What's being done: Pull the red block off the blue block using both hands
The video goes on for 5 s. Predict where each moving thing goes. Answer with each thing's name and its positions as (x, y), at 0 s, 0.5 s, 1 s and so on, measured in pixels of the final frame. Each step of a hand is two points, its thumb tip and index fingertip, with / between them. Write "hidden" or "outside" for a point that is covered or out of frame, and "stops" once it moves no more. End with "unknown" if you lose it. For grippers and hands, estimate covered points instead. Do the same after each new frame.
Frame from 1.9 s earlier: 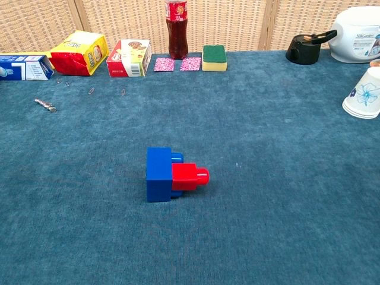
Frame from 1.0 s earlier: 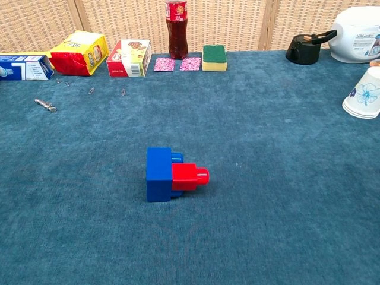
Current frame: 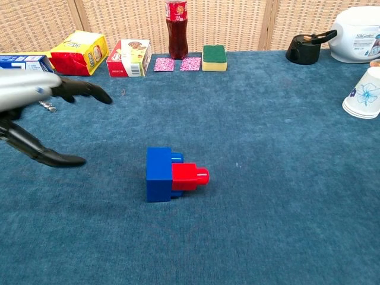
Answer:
blue toy block: (163, 175) (163, 175) (163, 175) (168, 172) (177, 142) (195, 110) (228, 96) (260, 103) (267, 99) stops
red toy block: (189, 176) (189, 176) (189, 176) (194, 173) (203, 145) (221, 114) (253, 100) (289, 109) (297, 103) stops
left robot hand: (85, 161)/(111, 102) (126, 195)/(144, 143) (146, 192)/(156, 149) (162, 188)/(167, 148) (172, 156)/(179, 118) (189, 120)/(201, 84) (220, 103)/(235, 69) (255, 110)/(269, 77) (265, 107)/(273, 72) (265, 107)/(269, 71) (267, 108)/(268, 72)
right robot hand: outside outside outside outside outside outside (379, 118)/(375, 74) (369, 124)/(349, 79) (345, 125)/(324, 81) (325, 123)/(311, 83) (312, 120)/(302, 86)

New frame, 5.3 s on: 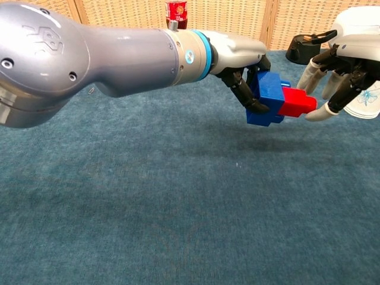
blue toy block: (267, 99) (269, 99) (271, 98) (272, 97) (266, 94) (255, 89) (221, 77) (185, 87) (178, 104) stops
red toy block: (296, 103) (298, 101) (300, 99) (304, 96) (316, 93) (327, 96) (329, 120) (329, 142) (347, 157) stops
left robot hand: (268, 110)/(270, 73) (272, 110)/(271, 73) (273, 110)/(273, 73) (272, 110)/(273, 72) (266, 107)/(267, 69) (254, 100)/(255, 64) (219, 88)/(221, 51) (183, 98)/(186, 62) (173, 113)/(180, 75) (145, 96)/(156, 48) (64, 74)/(74, 11)
right robot hand: (306, 118)/(298, 89) (300, 114)/(296, 90) (296, 110)/(296, 87) (297, 107)/(298, 84) (310, 105)/(312, 82) (322, 107)/(325, 85) (326, 131)/(325, 109) (326, 145)/(318, 121) (348, 128)/(333, 96) (371, 113)/(356, 82) outside

